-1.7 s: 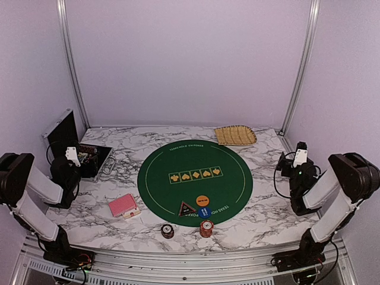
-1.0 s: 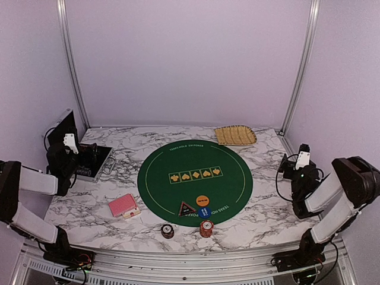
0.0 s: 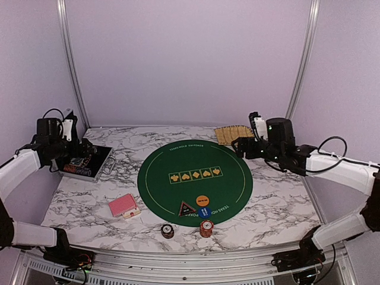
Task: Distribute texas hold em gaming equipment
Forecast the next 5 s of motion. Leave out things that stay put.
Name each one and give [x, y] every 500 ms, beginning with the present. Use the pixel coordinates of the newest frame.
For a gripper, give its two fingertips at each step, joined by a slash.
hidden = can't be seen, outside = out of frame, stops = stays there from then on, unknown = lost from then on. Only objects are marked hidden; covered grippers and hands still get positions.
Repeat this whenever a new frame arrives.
black triangular all-in marker: [186, 210] [186, 210] [186, 210] hidden hidden [186, 210] [181, 208] [166, 197] [154, 188] [149, 183] [149, 183]
robot's left gripper: [73, 144]/[92, 145] [77, 152]/[95, 155] [77, 154]/[94, 159] [77, 155]/[94, 160] [78, 153]/[95, 157] [78, 150]/[95, 155] [79, 150]/[95, 155] [79, 151]/[95, 155] [79, 151]/[96, 155] stops
robot's right gripper: [231, 144]/[250, 142] [178, 203]/[191, 189] [174, 207]/[185, 194] [175, 211]/[184, 199] [178, 215]/[187, 203] [185, 220]/[192, 210] [185, 216]/[190, 210] [169, 202]/[173, 199] [154, 190]/[158, 187] [155, 192]/[169, 182] [183, 199]/[203, 190]

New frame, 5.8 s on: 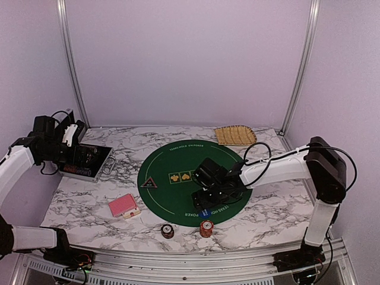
robot's right gripper: [195, 205]/[212, 199] [196, 204]/[209, 199] [194, 196]/[204, 193] [194, 191]/[207, 187] [190, 204]/[207, 197] [194, 204]/[206, 200] [195, 193]/[204, 190] [191, 187]/[205, 182] [192, 202]/[207, 196] [195, 199]/[204, 195] [192, 191]/[201, 188]

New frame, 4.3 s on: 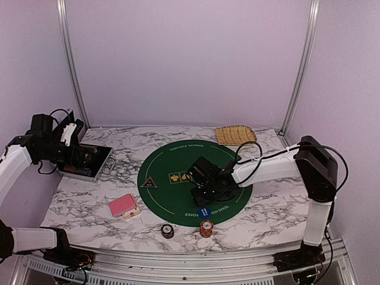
robot's right gripper: [194, 201]/[205, 196] [194, 197]/[202, 193] [189, 184]/[198, 181] [192, 167]/[200, 166] [195, 158]/[204, 156] [197, 164]/[212, 160] [195, 207]/[207, 199] [195, 211]/[206, 202] [199, 214]/[209, 203] [213, 210]/[223, 201] [224, 208]/[234, 200]

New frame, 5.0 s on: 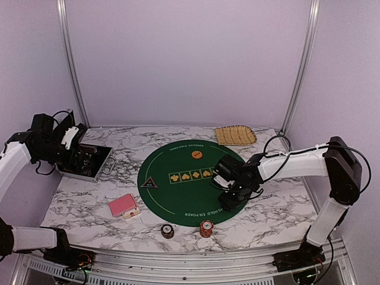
robot's left gripper: [80, 157]/[95, 165] [99, 175]/[109, 188] [97, 175]/[108, 189] [95, 171]/[107, 184] [95, 169]/[107, 183] [93, 168]/[106, 181] stops
robot's right gripper: [224, 208]/[234, 200] [205, 186]/[224, 177] [188, 212]/[208, 197] [198, 229]/[215, 215] [199, 231]/[213, 220] [199, 231]/[211, 221] [201, 229]/[209, 223] [199, 218]/[207, 212] [200, 165]/[209, 162] [209, 157]/[217, 155] [209, 156]/[216, 155]

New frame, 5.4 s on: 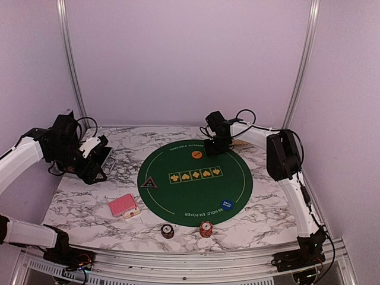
robot's right gripper: [209, 154]/[216, 152] [206, 153]/[217, 152] [207, 145]/[224, 141] [188, 190]/[209, 177] [193, 226]/[213, 212] [194, 231]/[211, 219] [199, 232]/[210, 224] [200, 233]/[211, 224] [199, 232]/[209, 224] [200, 232]/[209, 225] [202, 229]/[210, 222]

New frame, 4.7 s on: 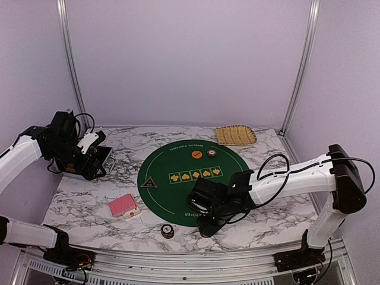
robot's right gripper: [201, 232]/[209, 225] [199, 224]/[207, 218] [166, 209]/[174, 203] [146, 195]/[153, 190] [149, 197]/[156, 192] [147, 200]/[158, 193] [147, 198]/[159, 190] [166, 191]/[184, 178] [196, 231]/[216, 214] [195, 234]/[212, 219] [196, 234]/[211, 222]

